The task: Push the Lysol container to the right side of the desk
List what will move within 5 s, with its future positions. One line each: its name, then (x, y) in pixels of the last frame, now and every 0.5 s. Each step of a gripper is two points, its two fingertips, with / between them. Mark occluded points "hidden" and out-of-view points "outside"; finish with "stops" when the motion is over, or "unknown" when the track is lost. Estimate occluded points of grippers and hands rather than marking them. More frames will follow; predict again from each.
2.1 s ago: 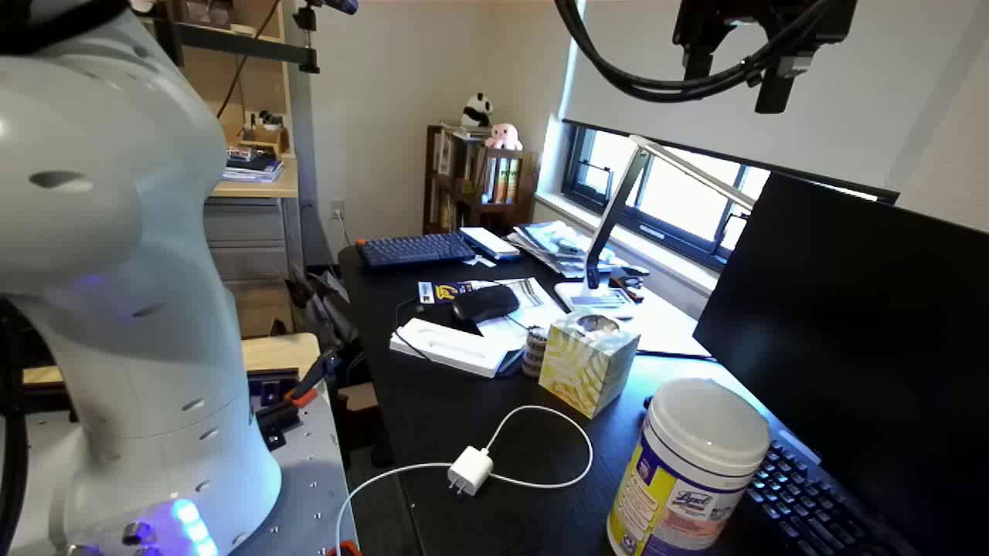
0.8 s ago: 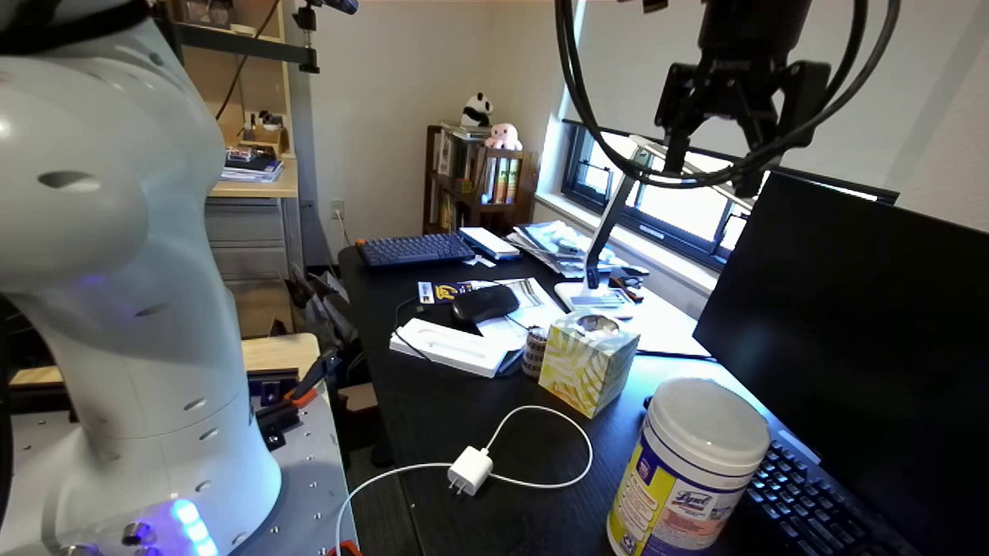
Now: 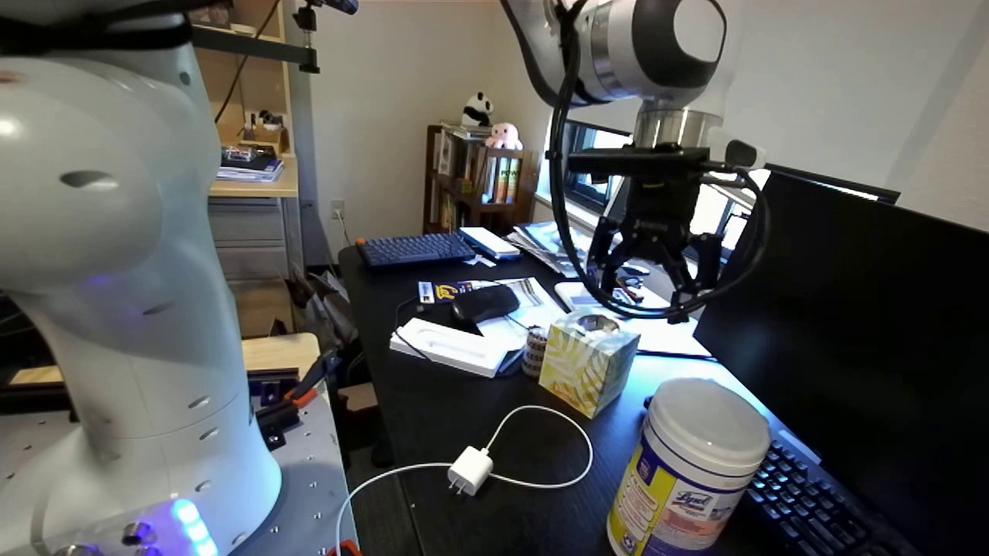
Lysol wipes container: (685, 474) (685, 474) (685, 474) (685, 474) (685, 474) (685, 474) (685, 474) (685, 474) (689, 477) (722, 501) (763, 530)
gripper: (671, 323)/(608, 303) (653, 374)/(592, 349) (653, 379)/(590, 356) (653, 379)/(590, 356) (607, 370)/(568, 342) (557, 378)/(536, 347) (568, 373)/(564, 340) (602, 418)/(617, 377) (609, 425)/(629, 384) (642, 447)/(682, 412) (662, 515)/(710, 479)

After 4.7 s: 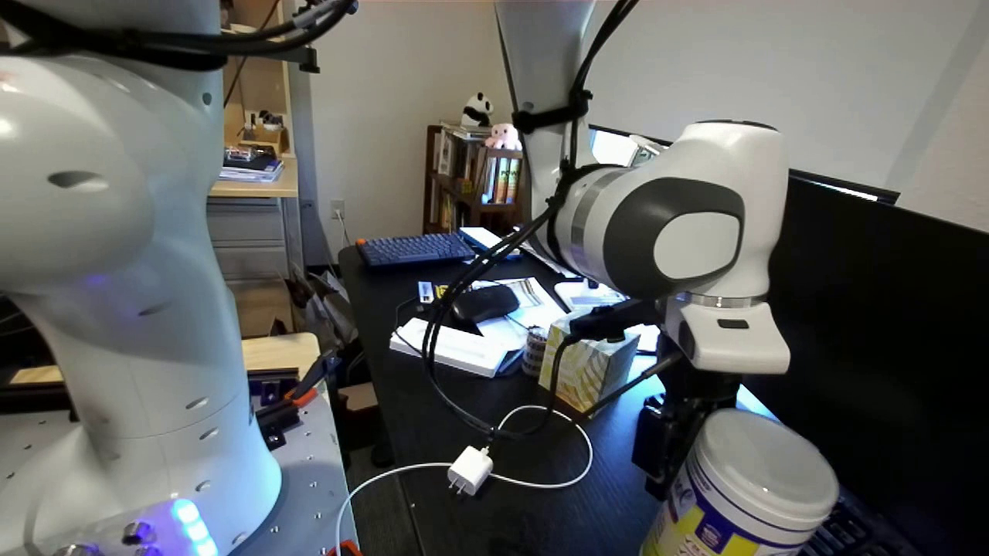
Lysol wipes container: (737, 513) (786, 540) (834, 548) hidden hidden hidden hidden hidden hidden hidden hidden
gripper: (657, 491)/(701, 454) (674, 531)/(728, 496) outside/(802, 538) outside outside outside outside outside outside outside outside/(751, 521)

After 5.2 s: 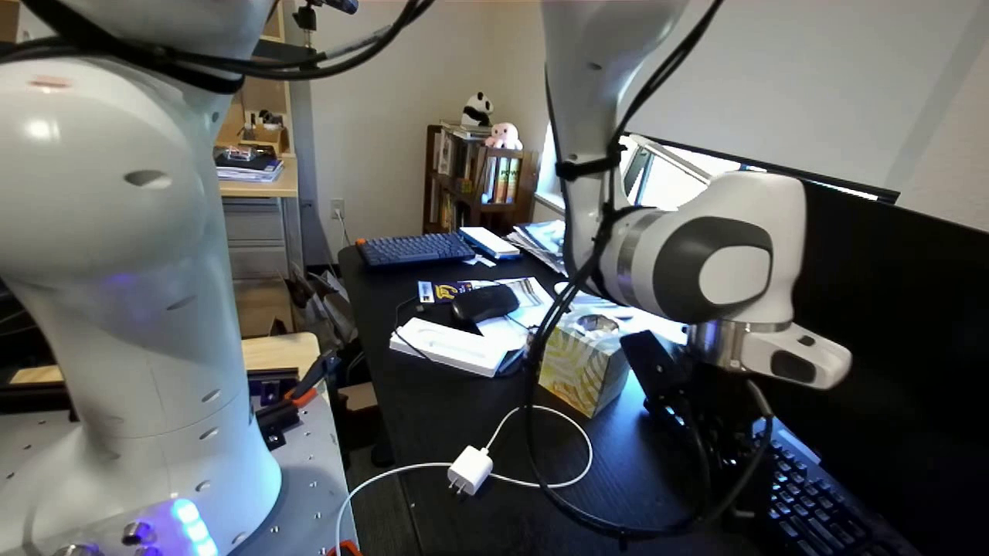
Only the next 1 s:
gripper: (733, 529)/(701, 472) (671, 402)/(641, 362) (597, 318)/(566, 285)

